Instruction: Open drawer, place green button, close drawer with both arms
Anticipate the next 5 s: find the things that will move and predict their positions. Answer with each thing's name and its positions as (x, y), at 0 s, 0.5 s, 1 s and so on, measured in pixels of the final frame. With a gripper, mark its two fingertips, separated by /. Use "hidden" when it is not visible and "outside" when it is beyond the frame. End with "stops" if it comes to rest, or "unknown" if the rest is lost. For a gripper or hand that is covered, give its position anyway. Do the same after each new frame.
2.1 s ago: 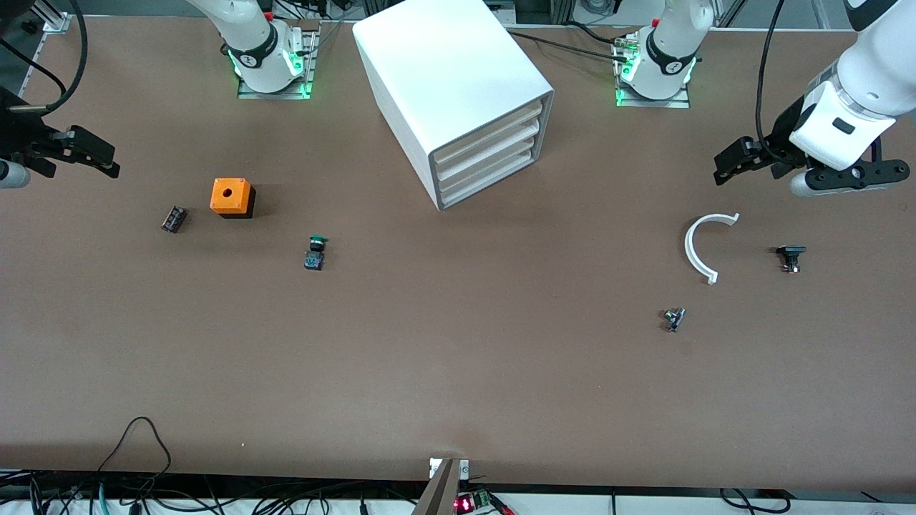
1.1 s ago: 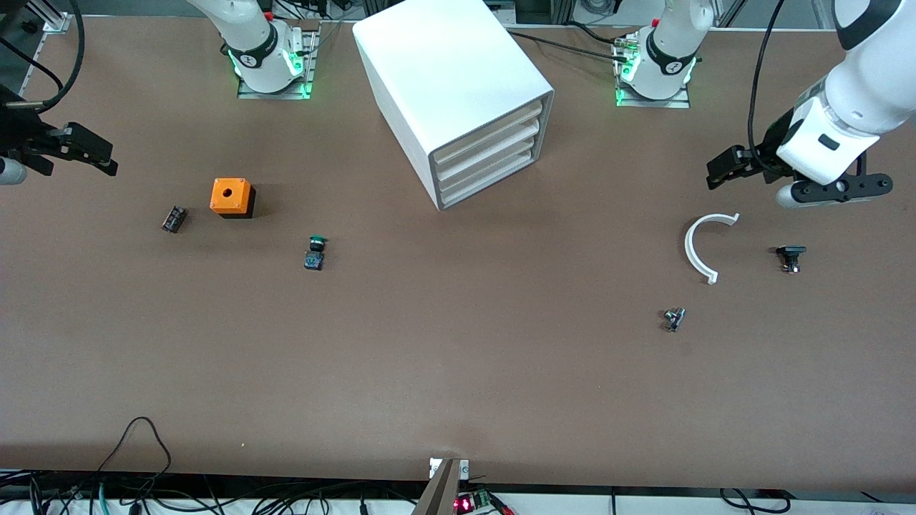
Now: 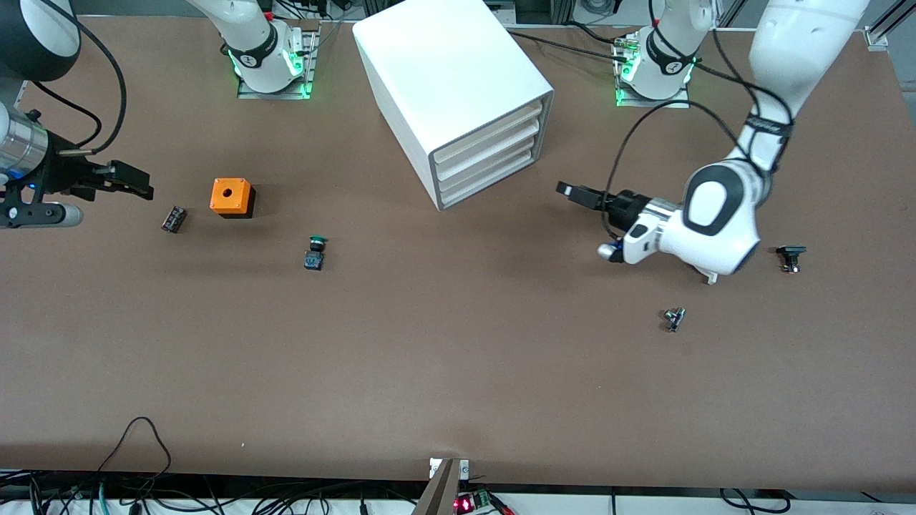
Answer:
white drawer: (472, 152) (472, 152) (472, 152) (479, 158) (502, 187) stops
robot's left gripper: (558, 186)/(578, 190) (505, 170)/(527, 177) (488, 162)/(508, 168) (495, 176)/(503, 178) (526, 220)/(539, 223) (646, 252)/(666, 261) (767, 200)/(820, 214) (793, 191)/(849, 197) (810, 191)/(868, 196) (819, 199)/(877, 204) (816, 200)/(874, 205)
robot's right gripper: (95, 196)/(149, 195) (125, 209)/(176, 206) (187, 254)/(234, 248) (233, 282)/(274, 276) (266, 286)/(306, 284) (282, 278)/(320, 277) (289, 270)/(326, 269) (290, 264)/(327, 262) (291, 260)/(326, 259) (304, 259)/(322, 258) (305, 265)/(321, 264)

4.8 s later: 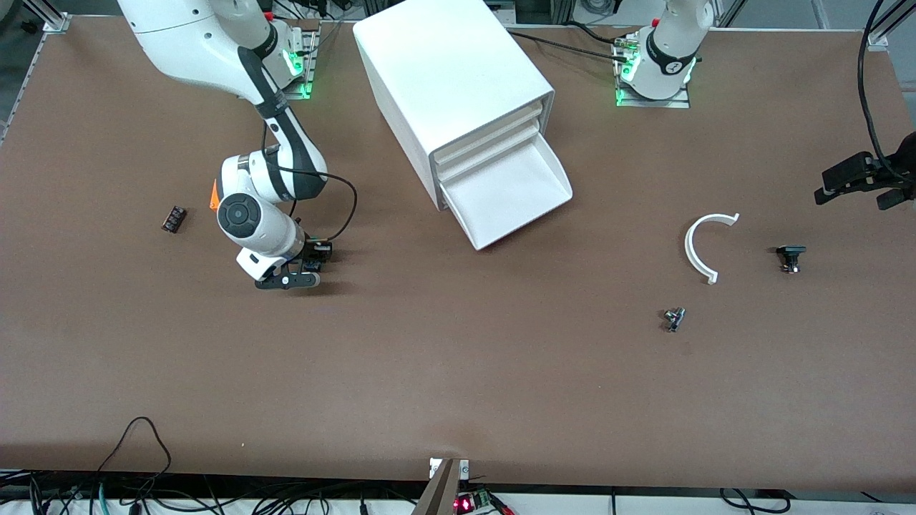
green push button: (315, 253) (316, 263) (341, 273) (394, 242) (448, 210) (487, 189) (497, 191) (502, 190) (501, 189) hidden hidden
white drawer: (505, 190) (505, 190) (505, 190) (505, 190) (505, 190) (505, 190) (505, 190) (505, 190) (505, 190) (500, 183) (489, 171)
robot's left gripper: (818, 199)/(877, 204) (814, 201)/(871, 206) (808, 200)/(865, 206) (799, 198)/(856, 205) (798, 198)/(855, 205) (799, 198)/(856, 205) (781, 197)/(835, 204) (737, 212)/(788, 213) (650, 256)/(691, 247) (587, 267)/(621, 251) (540, 240)/(573, 228)
robot's right gripper: (305, 260)/(321, 259) (306, 278)/(323, 274) (336, 285)/(352, 274) (408, 257)/(417, 240) (472, 220)/(471, 204) (505, 197)/(497, 183) (513, 199)/(505, 186) (511, 193)/(503, 179) (518, 202)/(504, 171) (489, 219)/(481, 181) (408, 260)/(433, 223)

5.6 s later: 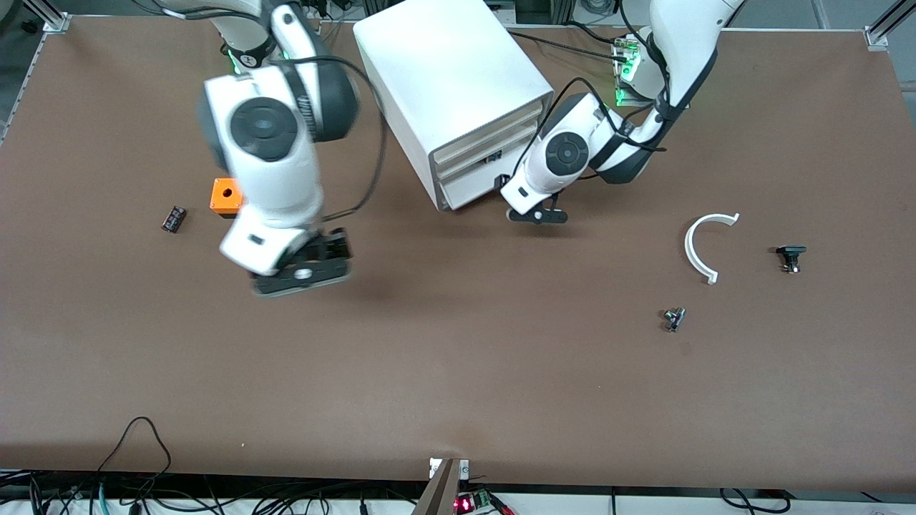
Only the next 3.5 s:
robot's left gripper: (505, 188)/(540, 190) (499, 170)/(534, 178) (567, 234)/(608, 235) (691, 209)/(742, 219) (760, 187)/(818, 202) (761, 188)/(820, 203) (767, 185)/(827, 191) (764, 187)/(823, 192)
robot's right gripper: (274, 280)/(327, 269) (146, 245)/(204, 251) (92, 228)/(146, 237) (75, 226)/(132, 227) (82, 194)/(137, 195) (72, 188)/(128, 188) (67, 181)/(124, 181) (62, 167)/(119, 167)

